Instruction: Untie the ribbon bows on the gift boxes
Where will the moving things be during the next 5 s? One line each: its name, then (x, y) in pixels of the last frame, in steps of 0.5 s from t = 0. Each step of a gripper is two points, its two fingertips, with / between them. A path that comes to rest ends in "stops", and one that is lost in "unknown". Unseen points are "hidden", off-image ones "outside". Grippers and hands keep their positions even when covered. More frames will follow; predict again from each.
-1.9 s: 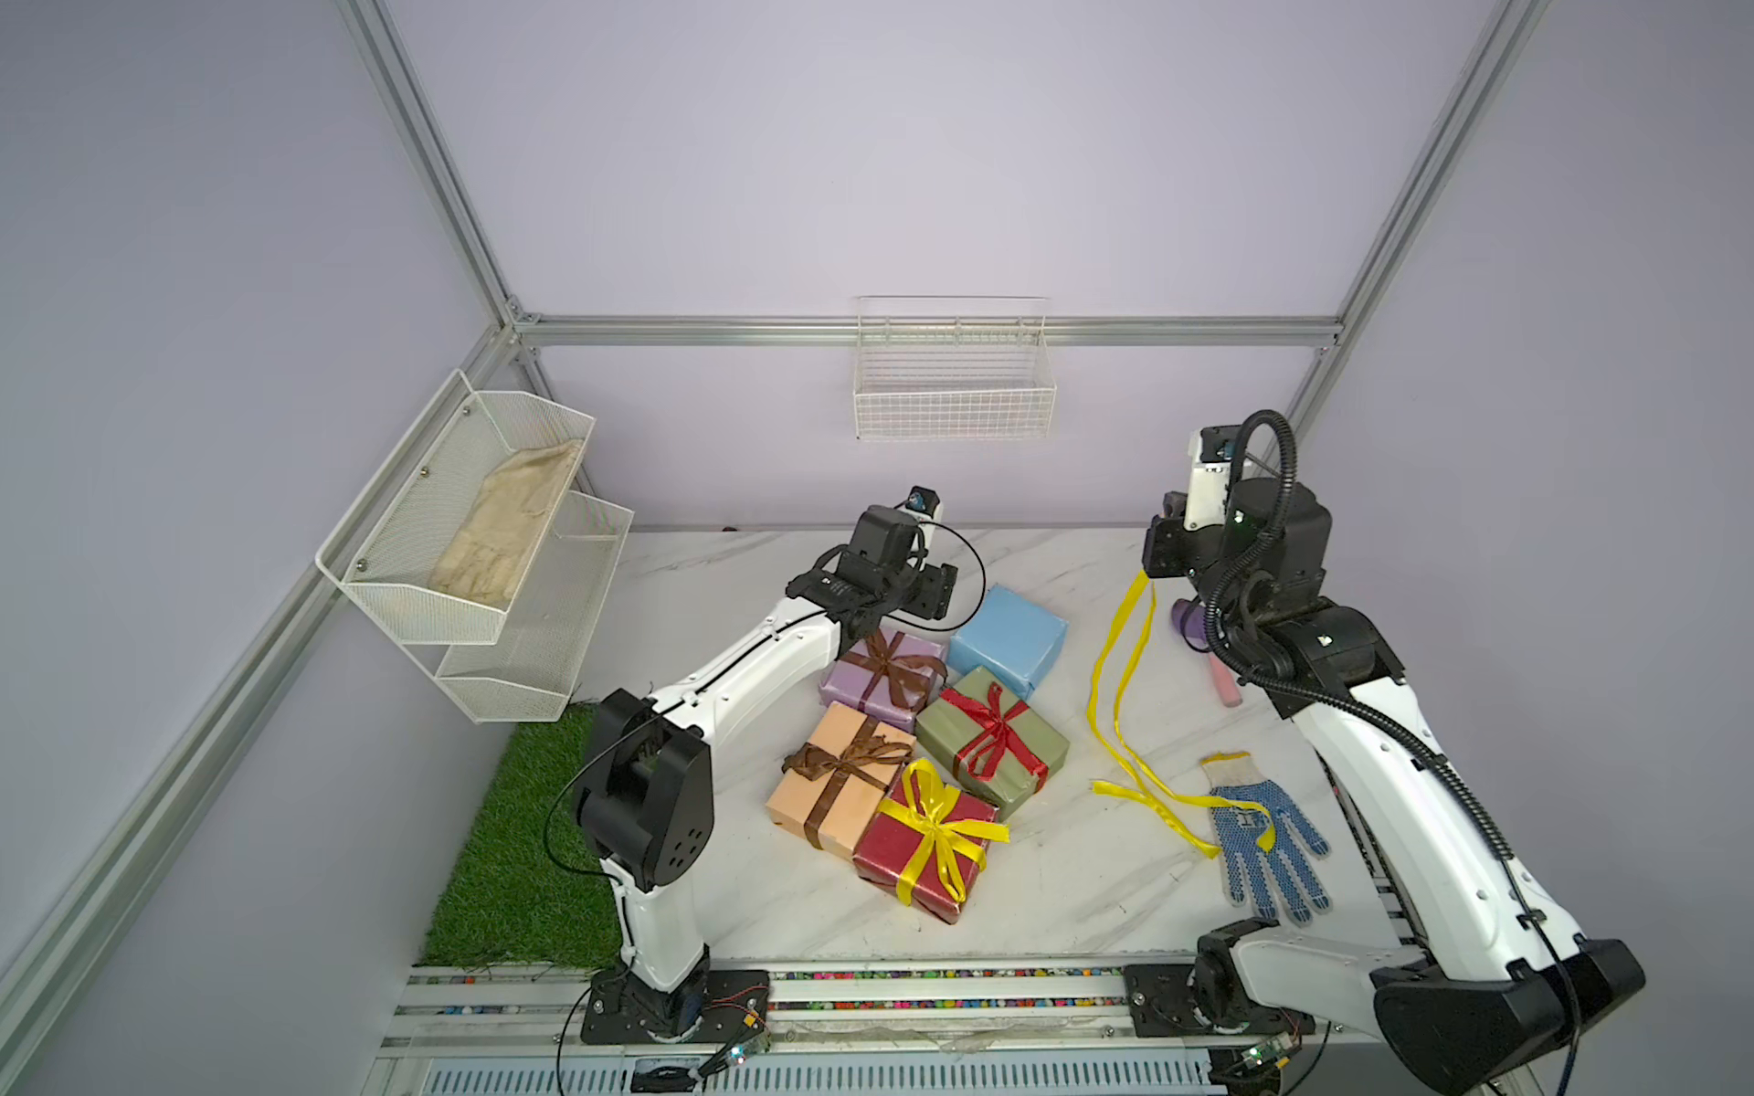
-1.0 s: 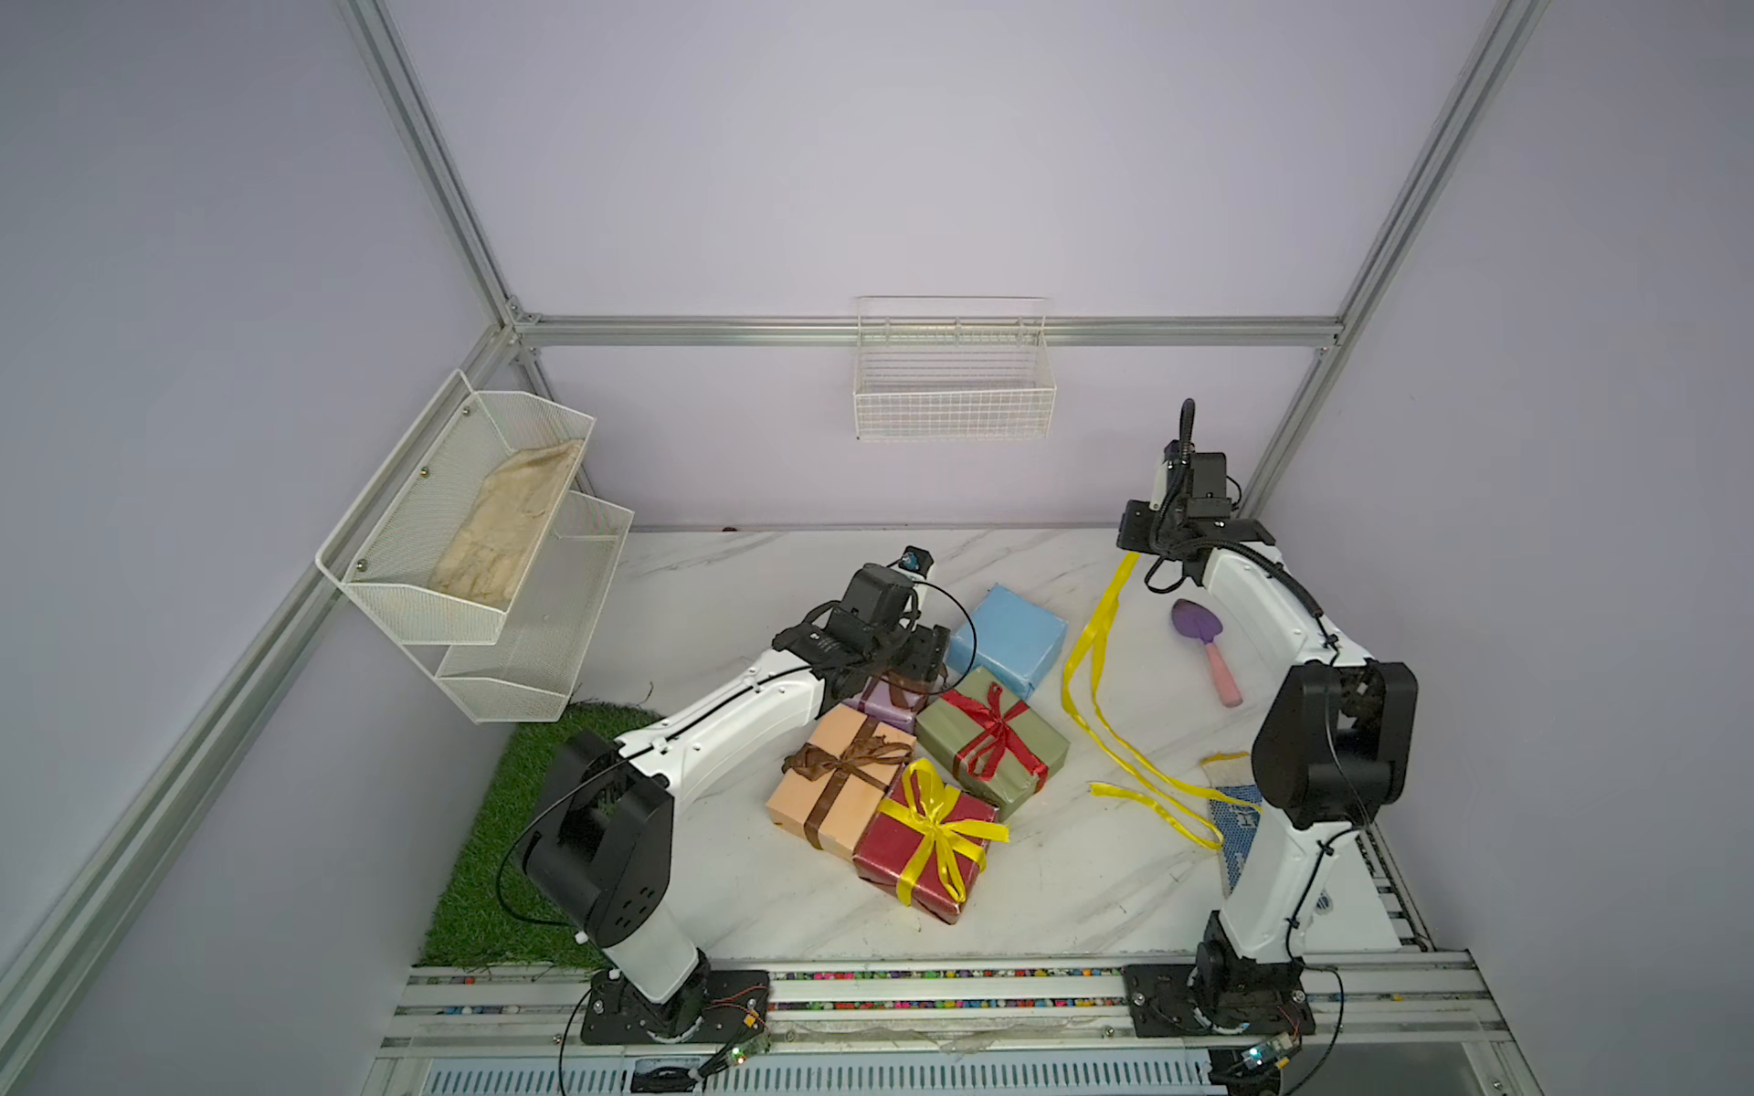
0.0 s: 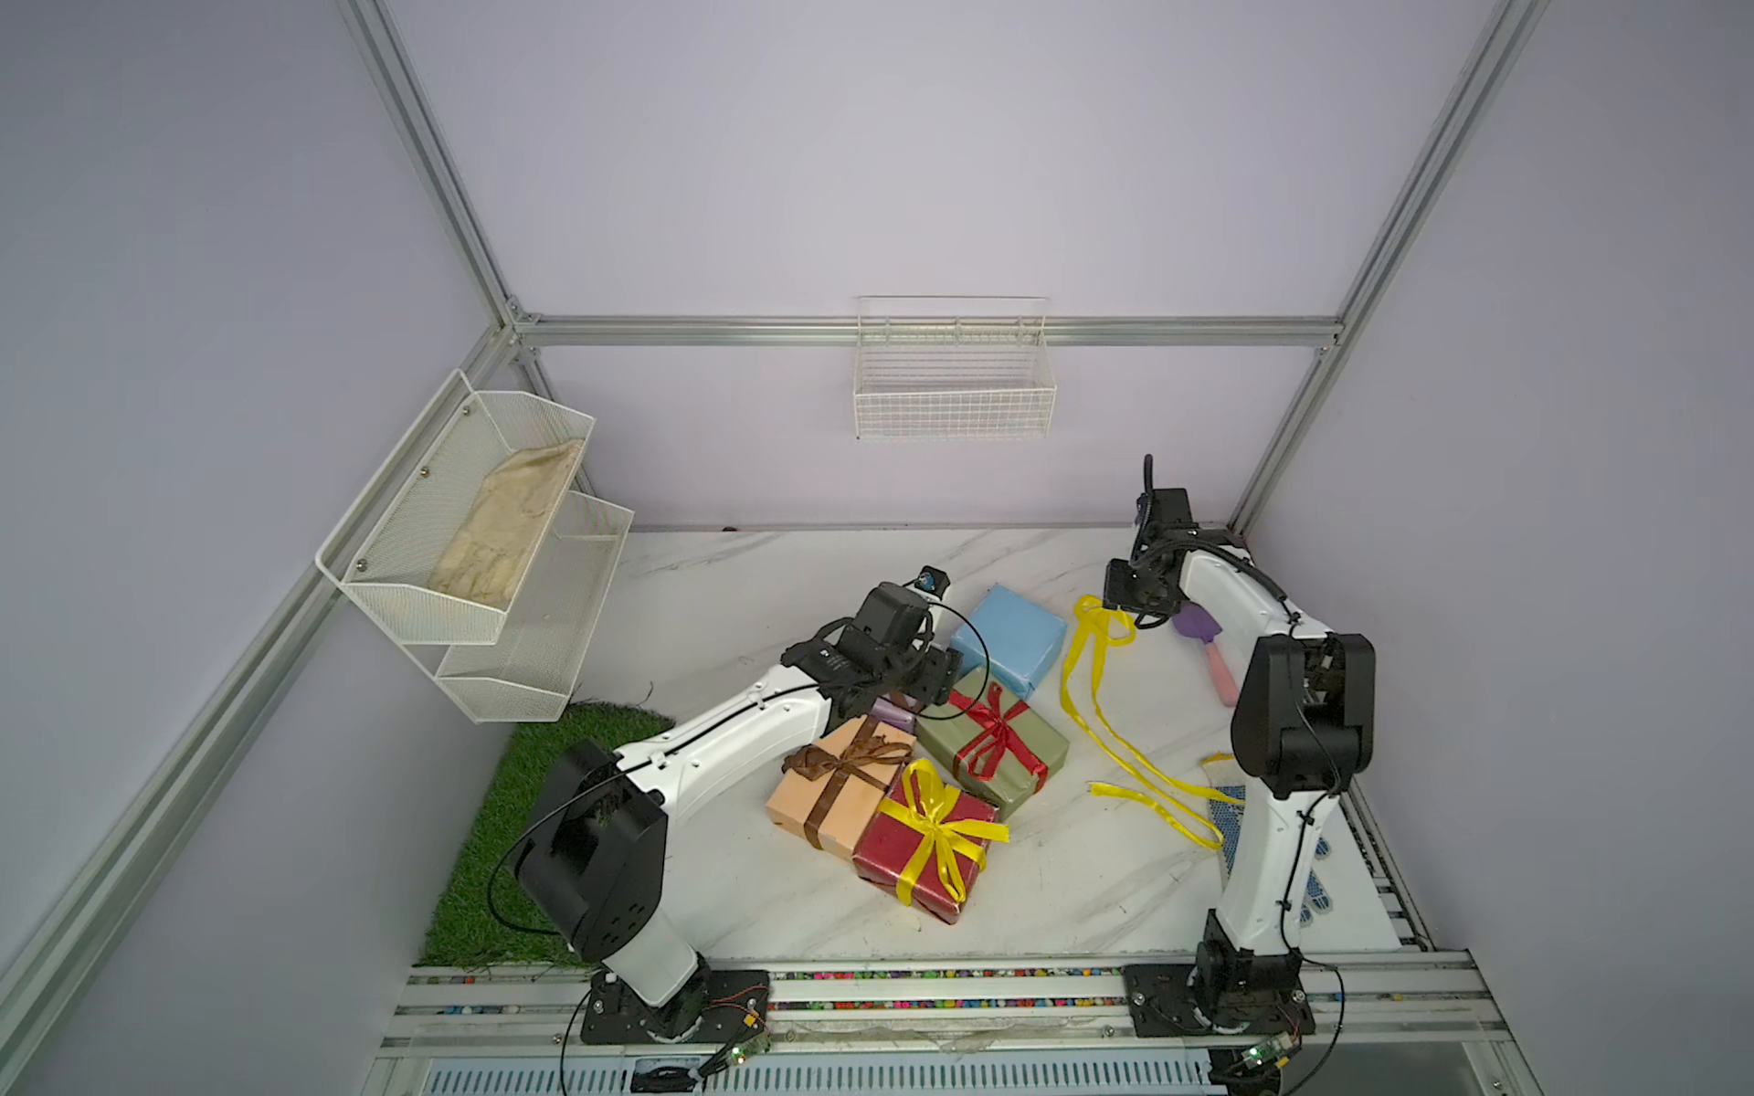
red ribbon: (992, 732) (992, 732) (992, 732) (992, 732) (992, 732) (992, 732) (995, 732) (1001, 723) (1011, 693) (1009, 711) (1022, 713)
robot's left gripper: (914, 643)/(959, 664) (910, 661)/(954, 683) (923, 673)/(965, 696) (934, 688)/(967, 706) (949, 709)/(970, 721) stops
robot's right gripper: (1105, 597)/(1135, 602) (1043, 638)/(1062, 640) (1013, 740)/(1032, 739) (1018, 757)/(1037, 755) (1027, 759)/(1034, 758) (1026, 759)/(1027, 759) (1017, 711)/(1017, 711) (1027, 656)/(1028, 656) (1049, 576)/(1049, 575) (1040, 601)/(1040, 601) (1101, 606)/(1101, 606)

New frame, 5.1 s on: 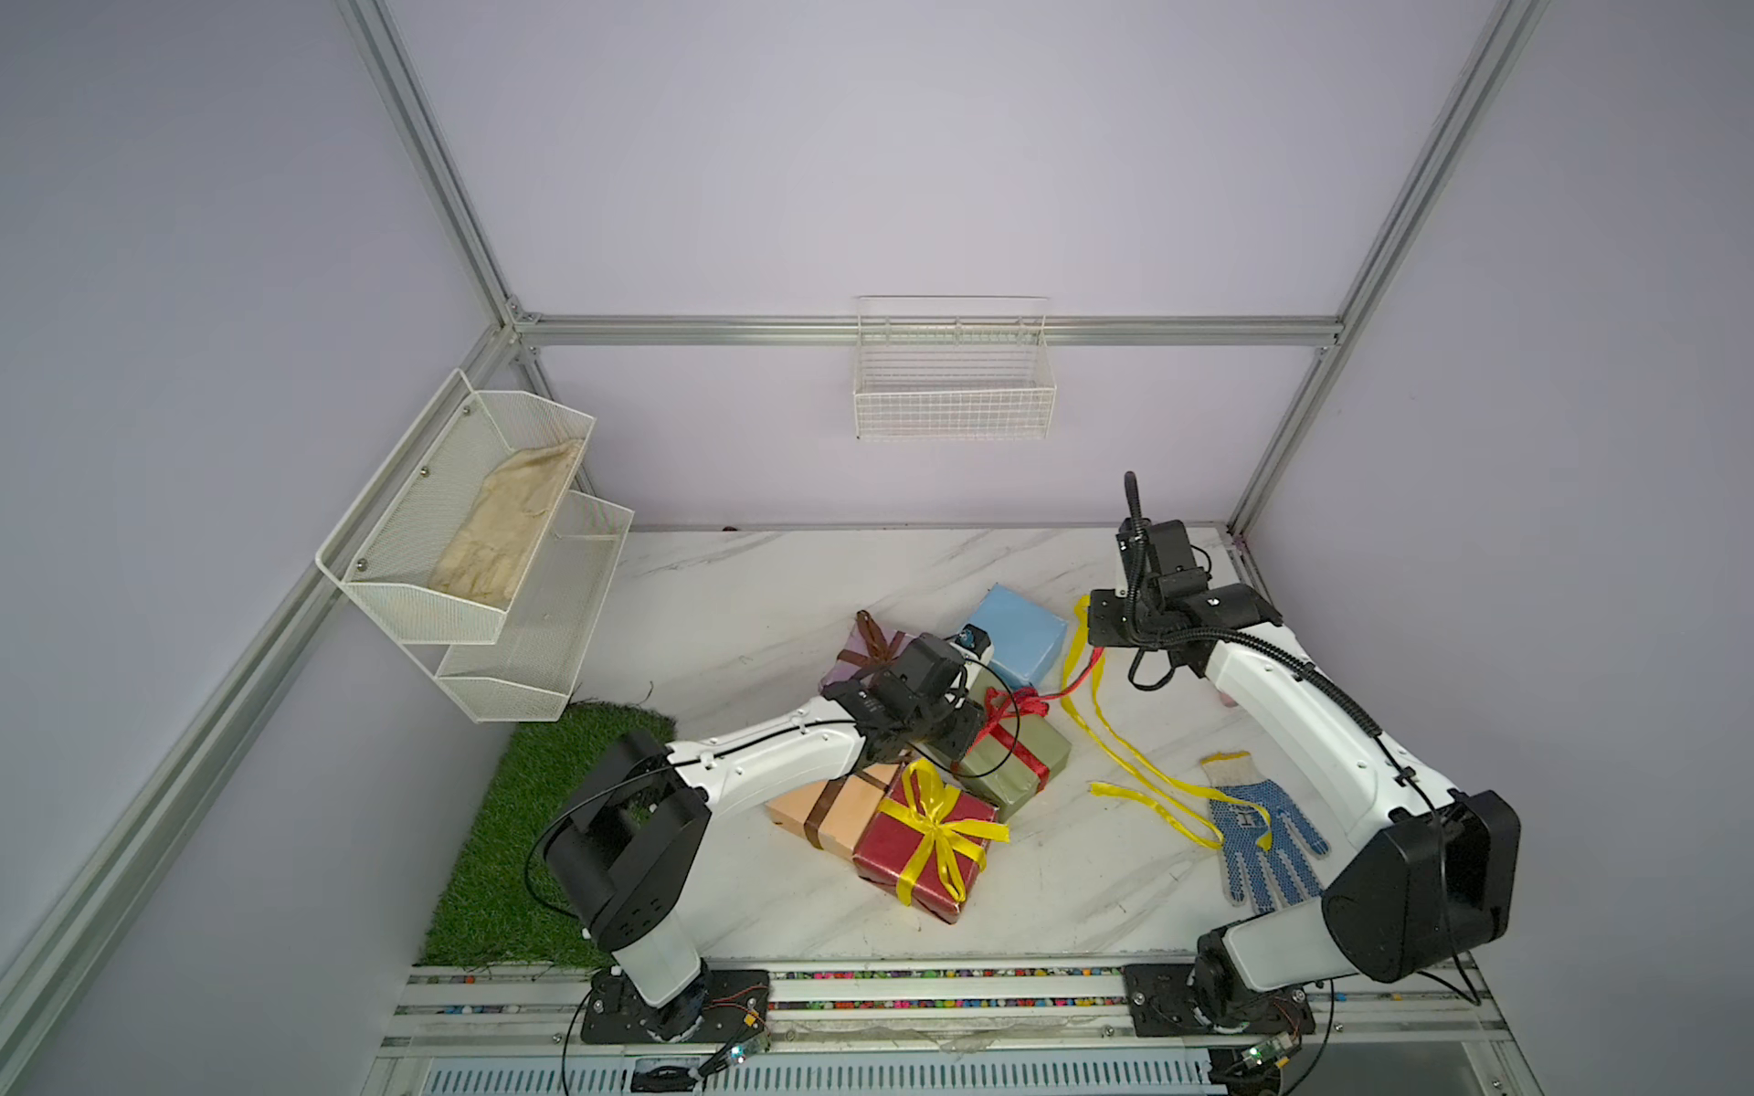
robot's left gripper: (962, 707)/(985, 722) (980, 689)/(1008, 709) (992, 700)/(1018, 719) (1001, 705)/(1016, 716) (999, 702)/(1014, 713) (996, 700)/(1017, 716) (999, 713)/(1016, 726) (999, 724)/(1006, 729) (943, 718)/(943, 718) (897, 722)/(900, 723) (876, 733)/(908, 747)
robot's right gripper: (1111, 616)/(1111, 616) (1127, 656)/(1158, 660) (1093, 691)/(1126, 699) (1053, 727)/(1085, 734) stops

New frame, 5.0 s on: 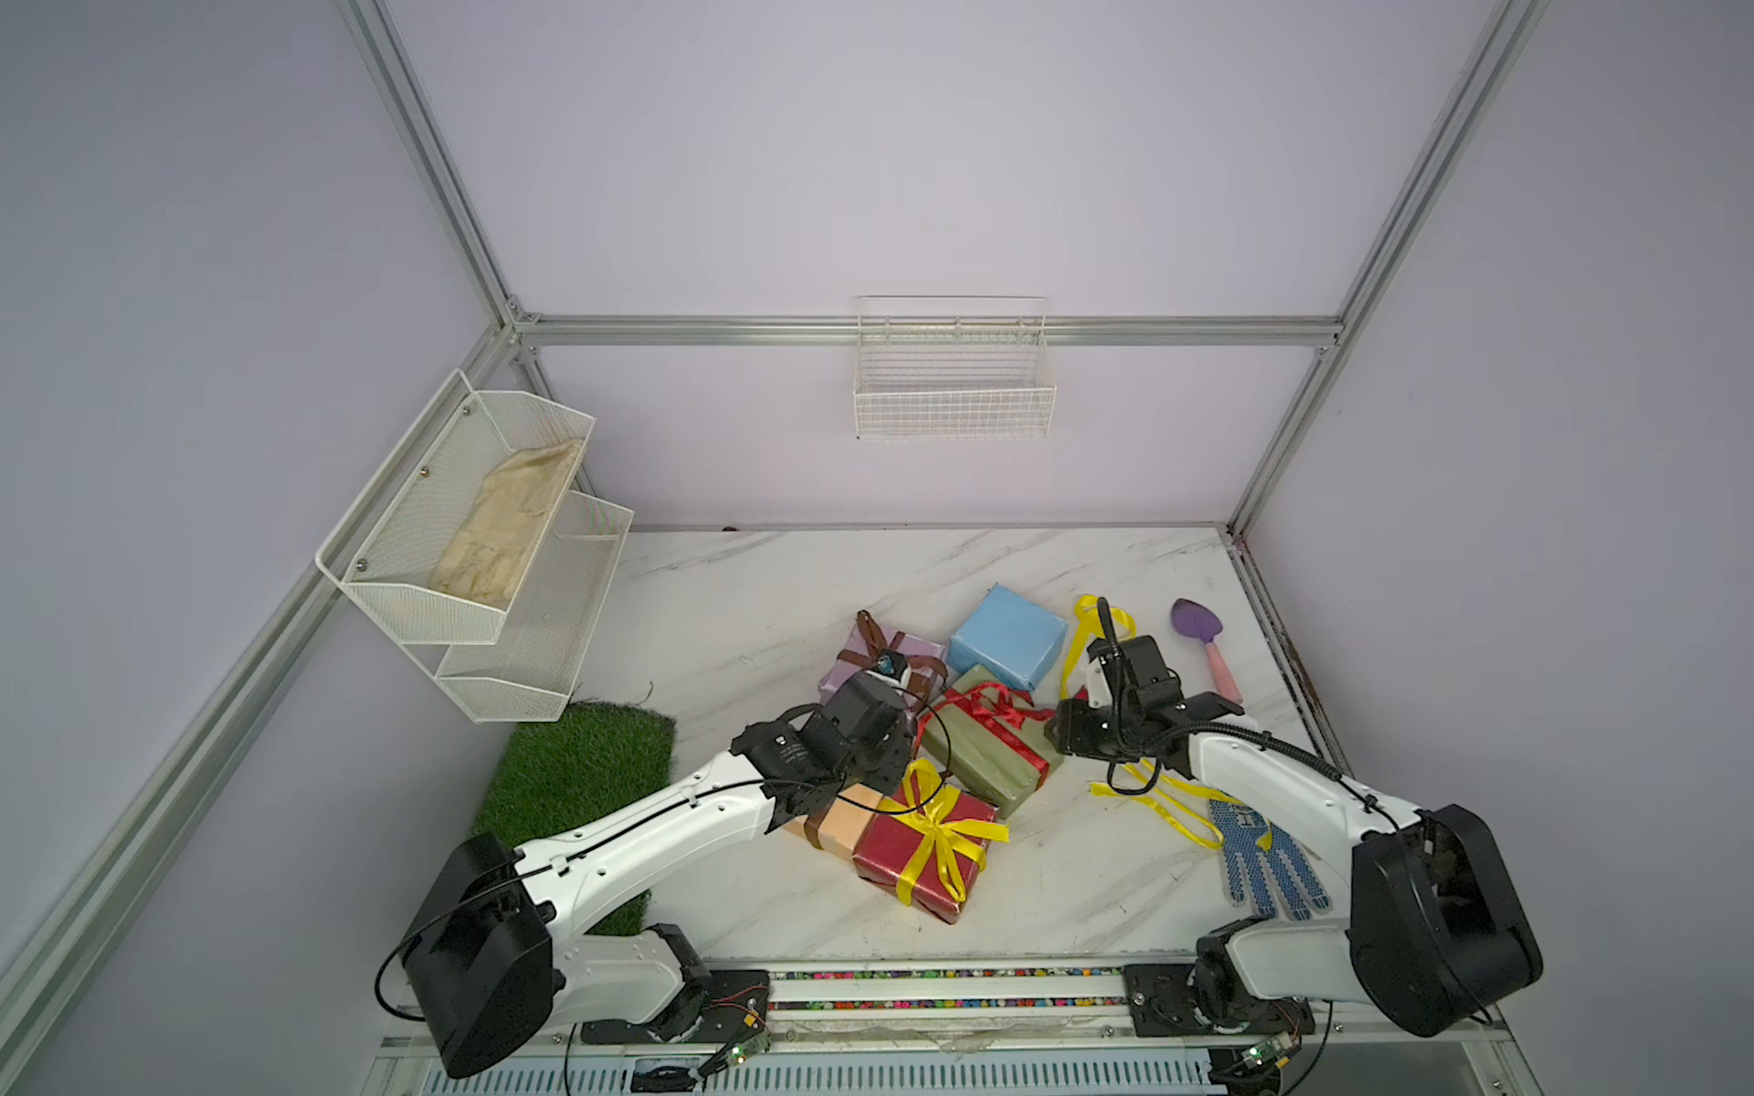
robot's left gripper: (876, 733)/(908, 747) (969, 672)/(999, 703) (982, 664)/(1004, 690) (991, 678)/(1006, 696) (1000, 687)/(1001, 688) (984, 633)/(984, 633) (890, 663)/(890, 663) (875, 685)/(904, 697) (933, 709)/(962, 725) stops
robot's right gripper: (1047, 731)/(1075, 736) (1046, 732)/(1072, 736) (1046, 729)/(1071, 733) (1044, 730)/(1070, 733) (1045, 734)/(1069, 737) (1045, 735)/(1068, 738) (1045, 732)/(1065, 734) (999, 728)/(1023, 725) (987, 736)/(1010, 728) (984, 725)/(1000, 720) (985, 723)/(985, 723)

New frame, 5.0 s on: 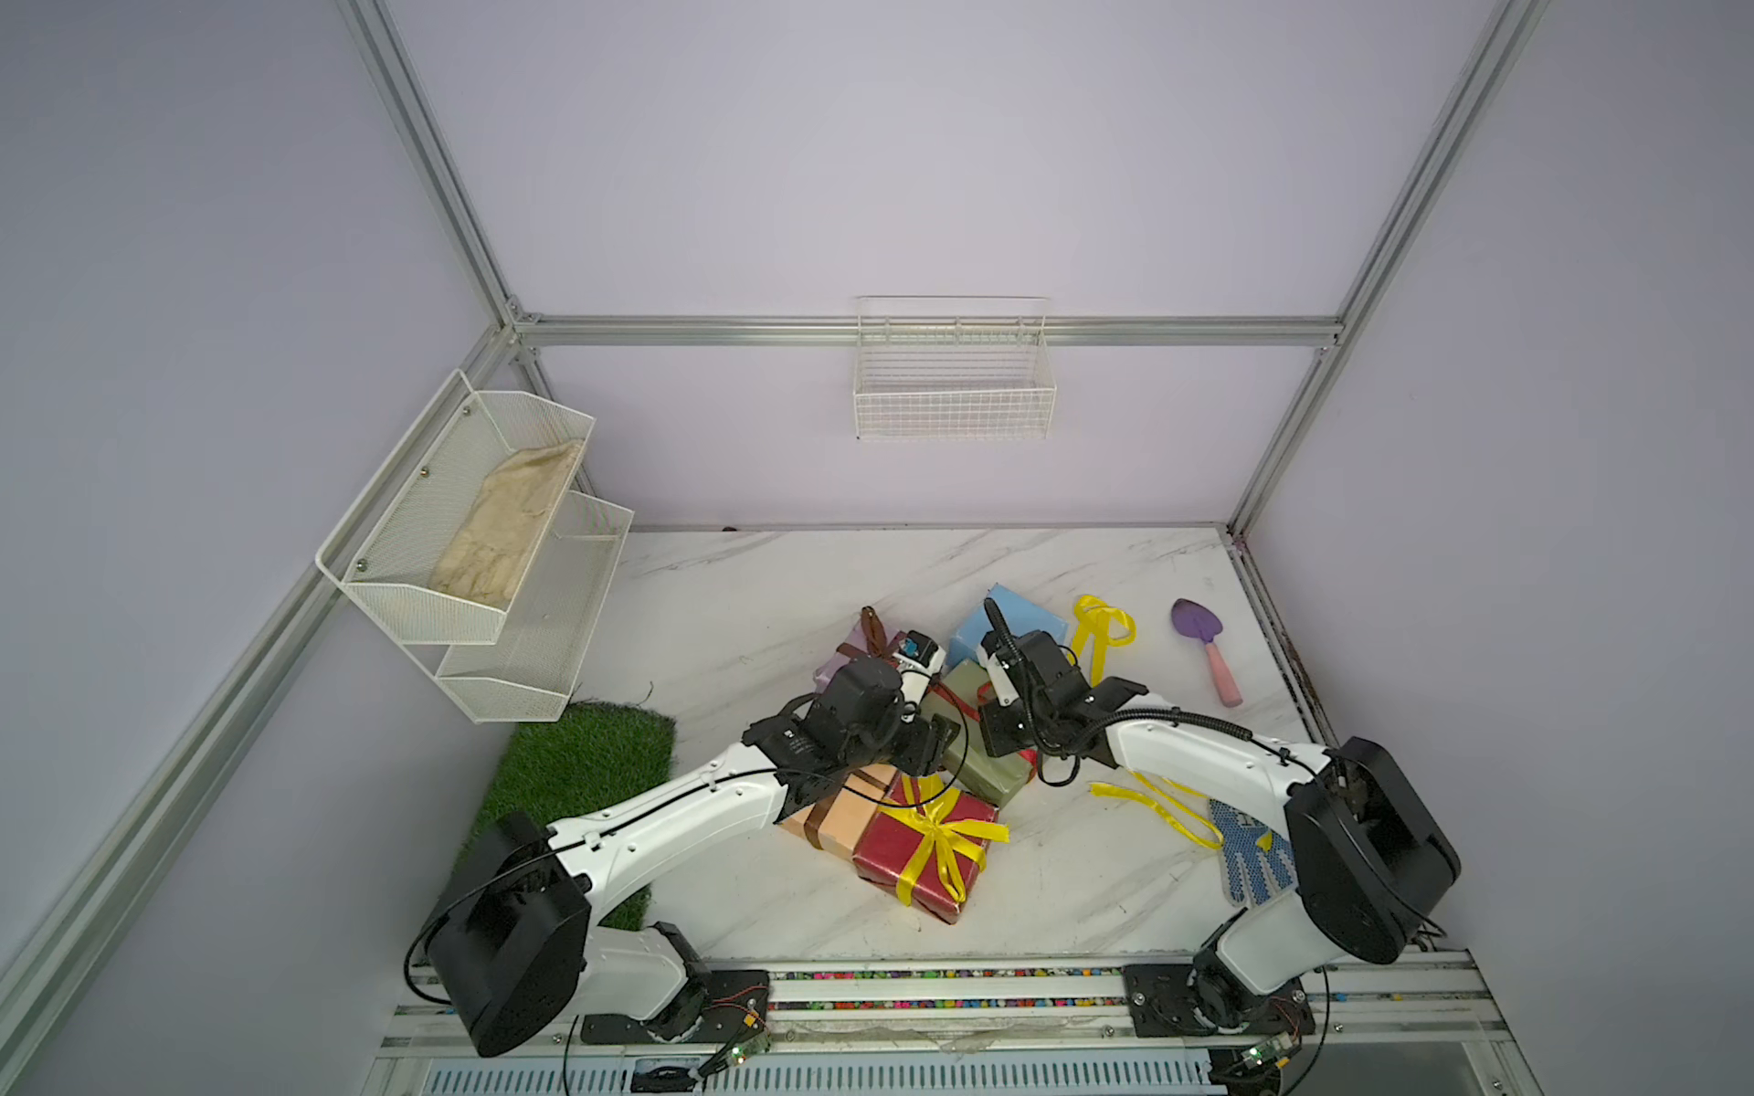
red ribbon: (1000, 721) (1014, 721) (1022, 704) (1022, 675) (1010, 606) (1016, 578) (1027, 565) (1046, 545) (1083, 522) (1195, 487) (1307, 452)
robot's left gripper: (921, 709)/(958, 729) (935, 728)/(965, 744) (935, 727)/(966, 741) (936, 722)/(967, 734) (934, 720)/(966, 731) (933, 721)/(964, 732) (957, 698)/(982, 710) (987, 709)/(1009, 721) (993, 703)/(1014, 715) stops
robot's right gripper: (985, 723)/(985, 723) (980, 697)/(980, 697) (980, 645)/(980, 645) (984, 590)/(984, 590) (1002, 513)/(1003, 513) (1029, 453)/(1030, 453) (1016, 472)/(1016, 472) (1032, 457)/(1032, 457) (1130, 346)/(1131, 345) (1335, 244)/(1335, 244) (1478, 208)/(1478, 208)

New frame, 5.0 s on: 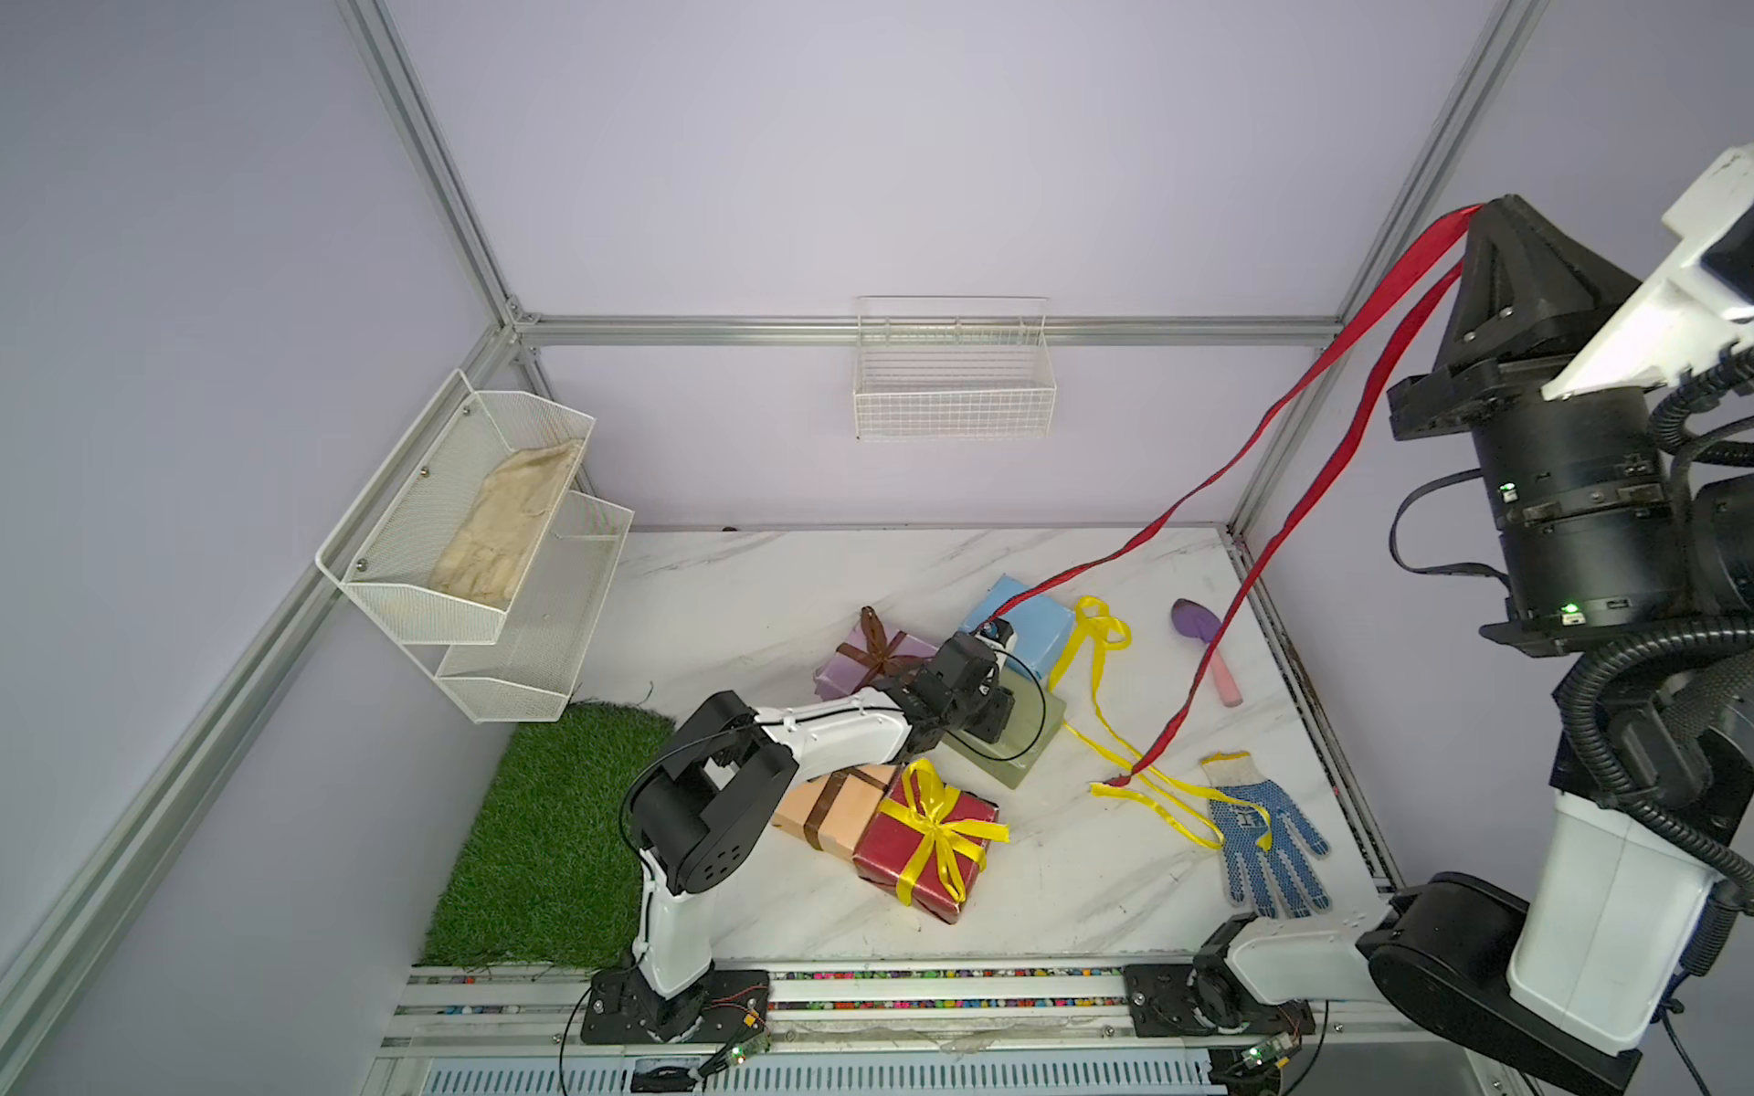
red ribbon: (1307, 452) (1357, 463) (1425, 474) (1285, 616) (1140, 680) (1137, 712) (1126, 733) stops
robot's left gripper: (990, 692)/(1012, 703) (939, 659)/(966, 668) (845, 628)/(882, 631) (837, 613)/(874, 614) (827, 599)/(865, 602) (821, 605)/(860, 608) (817, 611)/(856, 615) (825, 627)/(863, 632) (830, 648)/(866, 654) (837, 664)/(872, 670) (832, 680)/(867, 686)
robot's right gripper: (1478, 208)/(1478, 208) (1575, 230)/(1576, 230) (1646, 229)/(1647, 229) (1364, 318)/(1364, 318) (1191, 455)/(1191, 455) (1226, 486)/(1227, 486) (1191, 552)/(1191, 552) (1135, 588)/(1135, 588) (1106, 631)/(1107, 631) (1094, 635)/(1121, 639) (1031, 646)/(1069, 645)

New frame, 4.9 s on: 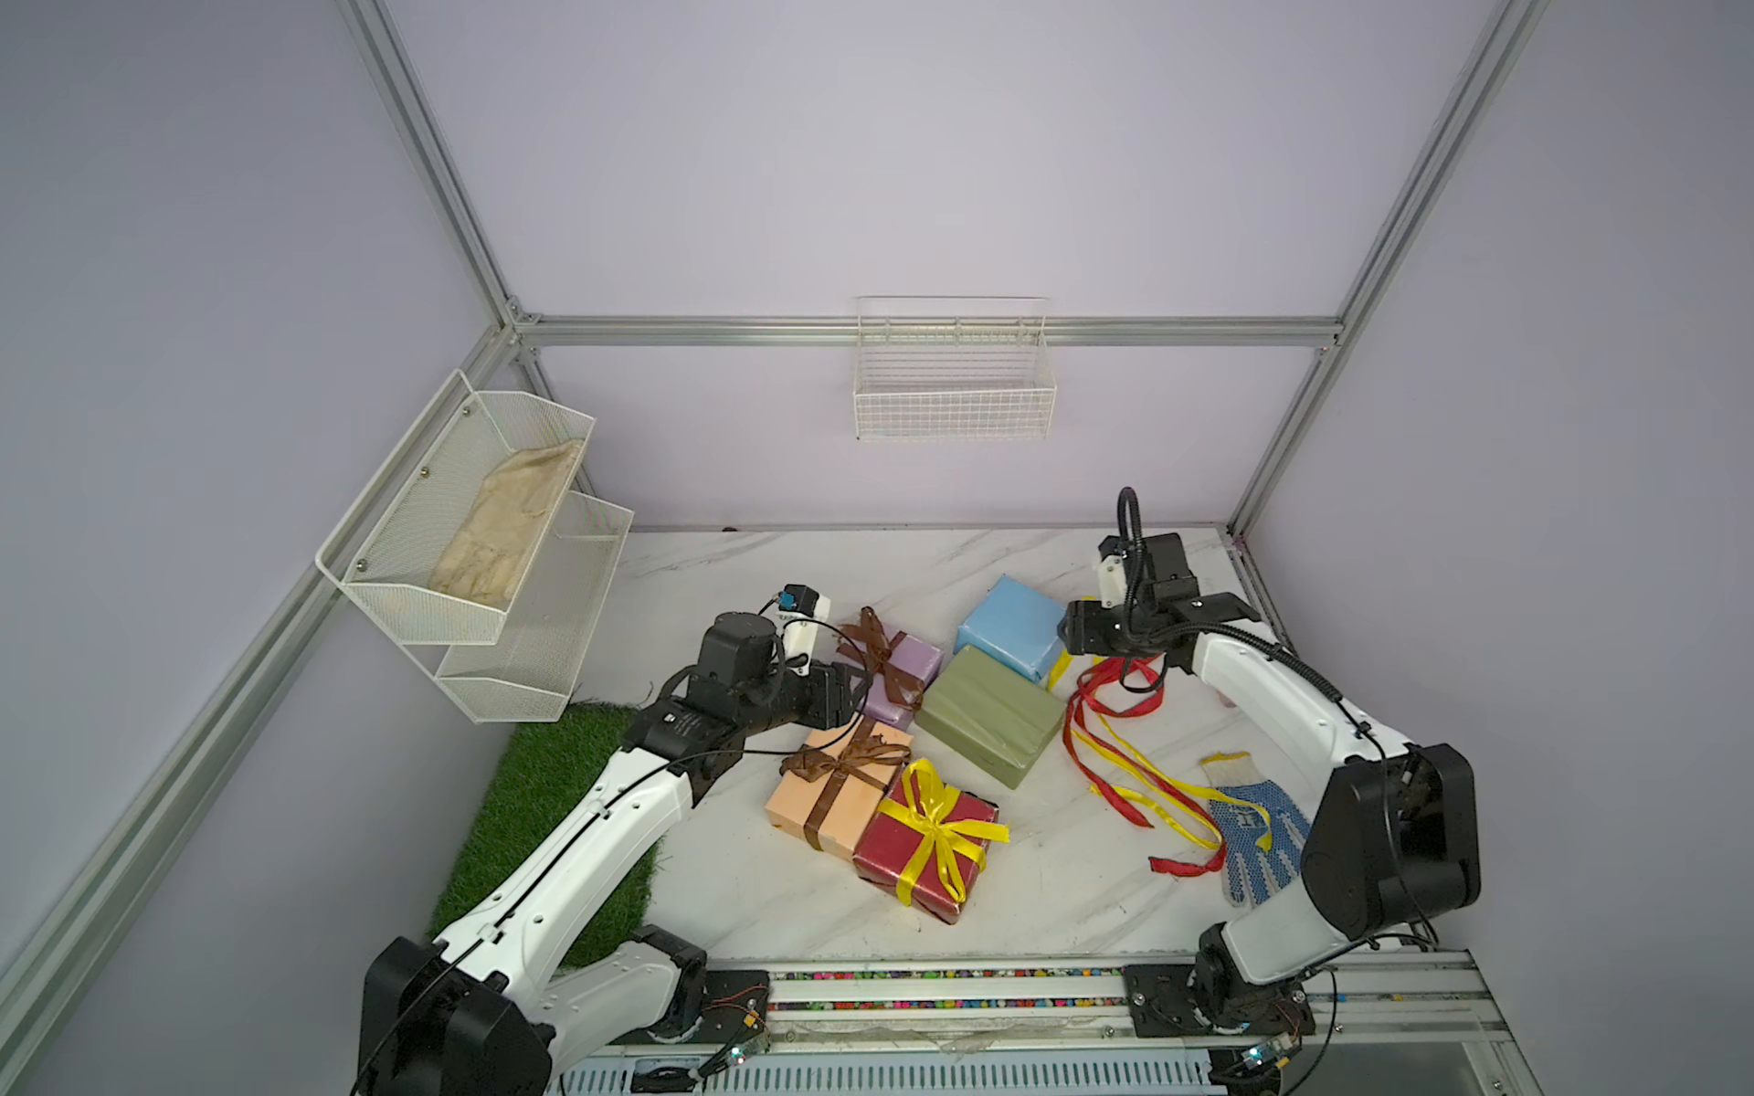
robot's left gripper: (836, 672)/(871, 678) (858, 719)/(889, 731) (888, 779)/(906, 791) (904, 799)/(911, 804) stops
robot's right gripper: (1058, 630)/(1095, 633) (1007, 733)/(1042, 728) (980, 796)/(1003, 785) (959, 827)/(977, 815) (959, 831)/(975, 819) (962, 839)/(966, 836) (957, 784)/(957, 784) (953, 747)/(953, 746) (960, 825)/(981, 808) stops

